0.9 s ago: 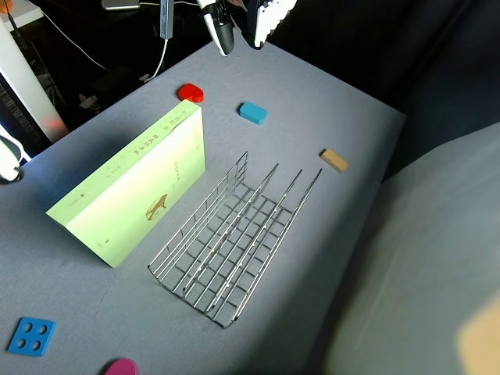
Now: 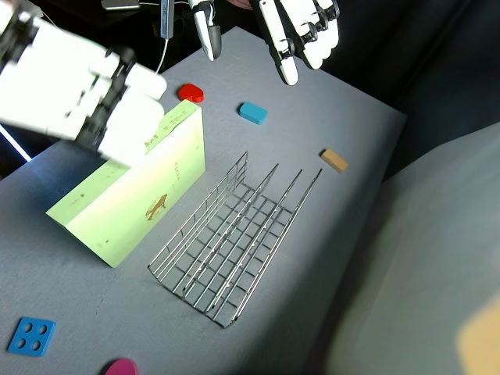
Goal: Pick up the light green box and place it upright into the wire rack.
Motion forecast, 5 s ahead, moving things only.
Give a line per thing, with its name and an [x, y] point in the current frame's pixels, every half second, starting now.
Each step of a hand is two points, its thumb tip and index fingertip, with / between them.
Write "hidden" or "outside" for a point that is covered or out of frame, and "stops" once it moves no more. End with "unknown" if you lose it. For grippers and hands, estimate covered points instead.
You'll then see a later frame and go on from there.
light green box: [137, 184] [137, 184] [137, 184] [137, 184] [137, 184] [136, 184] [129, 179] [121, 166] [132, 163] [173, 168] [196, 175]
left white robot hand: [82, 129]/[164, 84] [100, 131]/[186, 103] [118, 133]/[208, 121] [123, 141]/[212, 138] [120, 153]/[205, 154] [119, 162]/[194, 167] [123, 159]/[168, 164] [110, 141]/[168, 146] [126, 127]/[197, 129] [172, 128]/[239, 128] [196, 135]/[255, 137]
right white robot hand: [213, 59]/[291, 84] [224, 58]/[301, 80] [235, 57]/[310, 76] [240, 56]/[313, 74] [239, 57]/[312, 75] [239, 57]/[312, 75] [239, 57]/[311, 75] [240, 56]/[309, 75] stops

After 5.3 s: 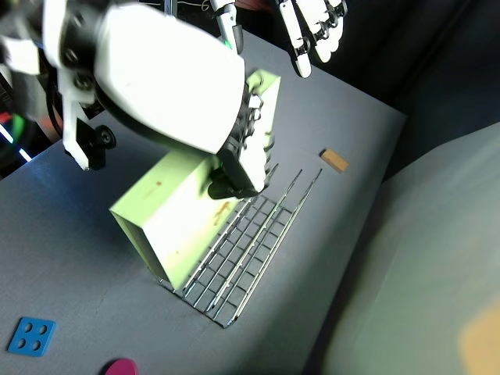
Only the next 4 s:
light green box: [200, 179] [209, 190] [212, 203] [215, 213] [216, 213] stops
left white robot hand: [201, 141]/[255, 145] [207, 160]/[260, 163] [208, 178]/[257, 183] [211, 191]/[256, 195] [212, 191]/[260, 196] [205, 189]/[276, 192] [152, 185]/[202, 182] [98, 182]/[129, 171] [66, 180]/[84, 165]
right white robot hand: [237, 57]/[305, 77] [235, 57]/[304, 77] [229, 57]/[299, 77] [224, 56]/[296, 77] [216, 56]/[290, 79] [212, 57]/[286, 81] [209, 57]/[281, 80] [207, 57]/[276, 79] [205, 57]/[273, 79]

